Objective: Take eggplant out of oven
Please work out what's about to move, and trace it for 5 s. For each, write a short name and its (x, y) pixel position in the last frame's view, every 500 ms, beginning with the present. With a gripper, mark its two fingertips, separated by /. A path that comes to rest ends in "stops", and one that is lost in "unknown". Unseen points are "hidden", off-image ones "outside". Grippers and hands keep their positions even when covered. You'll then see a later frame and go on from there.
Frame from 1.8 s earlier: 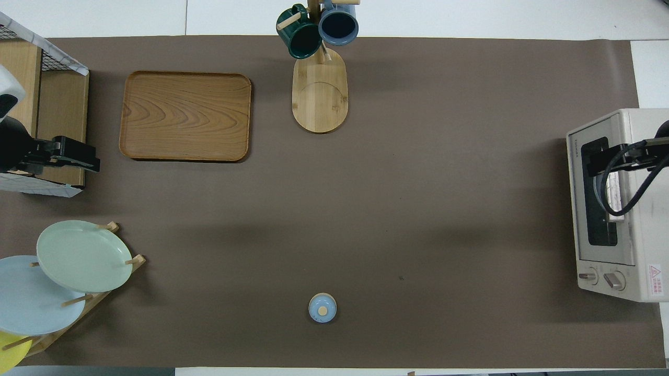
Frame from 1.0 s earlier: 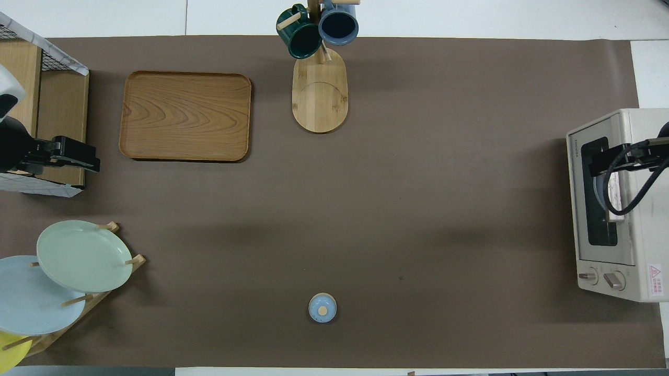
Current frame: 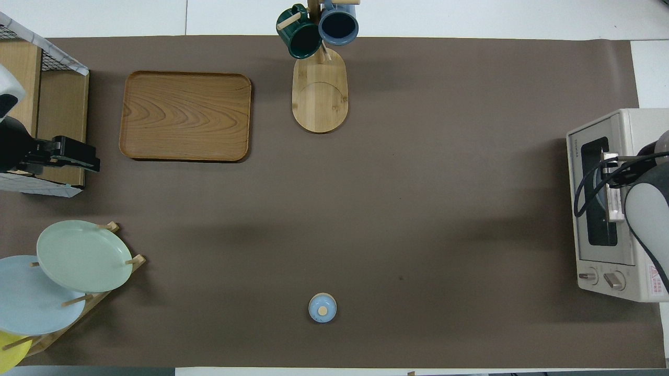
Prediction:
toaster oven door: (601, 191) (601, 191) (591, 190) (566, 192) (549, 194) (543, 196) stops
light blue plate: hidden hidden (621, 182) hidden hidden hidden (592, 182) (592, 182) (592, 182) (592, 182) (593, 188)
robot's right gripper: (613, 178)/(612, 178) (609, 183)/(609, 183) (597, 183)/(597, 183) (541, 186)/(541, 186) (508, 182)/(508, 182) (497, 181)/(497, 181) (514, 168)/(497, 167) (565, 174)/(550, 172) (558, 179)/(544, 176) (561, 183)/(547, 180) (556, 185)/(549, 184)

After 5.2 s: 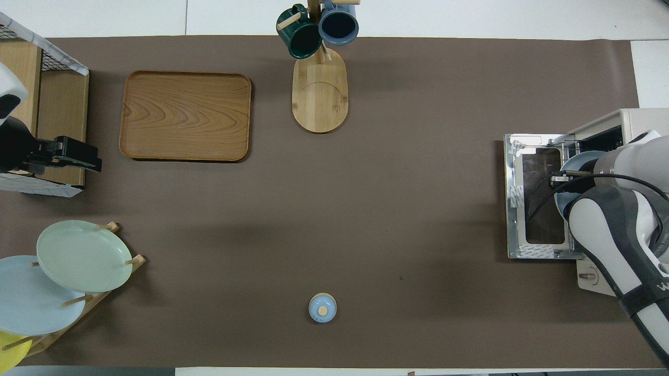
light blue plate: (594, 190) (593, 186) (536, 175) hidden (374, 204) (336, 207) (331, 205) stops
dark purple eggplant: hidden hidden hidden hidden (381, 205) (344, 211) (339, 209) (329, 204) (321, 202) stops
robot's left gripper: (94, 164)/(40, 167) (91, 164)/(37, 167) (82, 163)/(28, 168) (78, 163)/(24, 169) (64, 159)/(10, 167) (63, 155)/(9, 162) (59, 153)/(5, 160) (65, 153)/(11, 159) (94, 153)/(40, 155) (217, 168)/(171, 157) (306, 204)/(270, 188)
robot's right gripper: (554, 184)/(552, 183) (554, 185)/(553, 185) (503, 178)/(501, 178) (425, 194)/(423, 195) (328, 210)/(326, 210) (298, 212)/(297, 212) (293, 211)/(291, 212) (294, 205)/(285, 206) (375, 180)/(375, 180) (479, 192)/(479, 192) (492, 196)/(492, 196)

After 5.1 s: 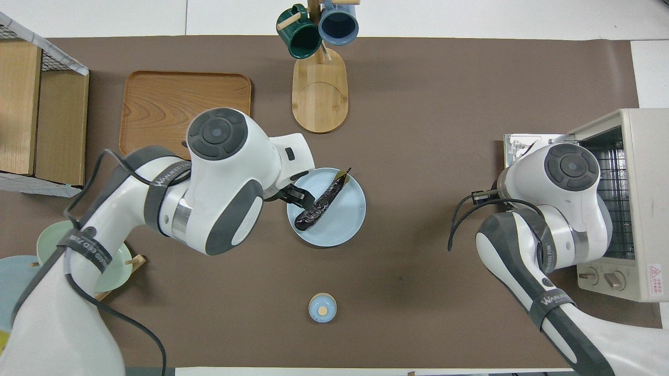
toaster oven door: (541, 196) (541, 196) (541, 196) (542, 196) (554, 193) (581, 191) (601, 191) stops
dark purple eggplant: (321, 202) (321, 202) (321, 202) (321, 201) (299, 187) (224, 139) (172, 110) (170, 102) (174, 103) (179, 106) (179, 106)
robot's left gripper: (312, 207)/(277, 191) (320, 212)/(287, 196) (326, 219)/(294, 204) (317, 214)/(299, 206) (306, 199)/(292, 194) (225, 145)/(208, 144) (174, 121)/(159, 124) (180, 115)/(165, 117) (183, 111)/(154, 117) (140, 95)/(100, 103) (72, 112)/(19, 122)
robot's right gripper: (494, 196)/(494, 196) (497, 196)/(497, 196) (499, 198)/(499, 198) (501, 197)/(500, 197) (523, 183)/(522, 184) (578, 178)/(577, 178) (614, 176)/(613, 176) (622, 174)/(619, 175) (631, 170)/(592, 179) (631, 166)/(578, 176) (632, 165)/(579, 174)

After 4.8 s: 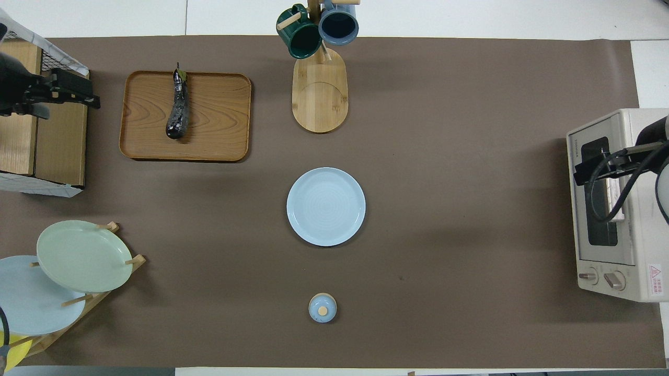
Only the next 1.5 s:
robot's left gripper: (95, 100)/(48, 110) (56, 141)/outside (87, 170)/(33, 177) (82, 169)/(26, 175)
robot's right gripper: (632, 165)/(579, 175) (634, 163)/(581, 173) (640, 162)/(586, 171) (650, 161)/(595, 170)

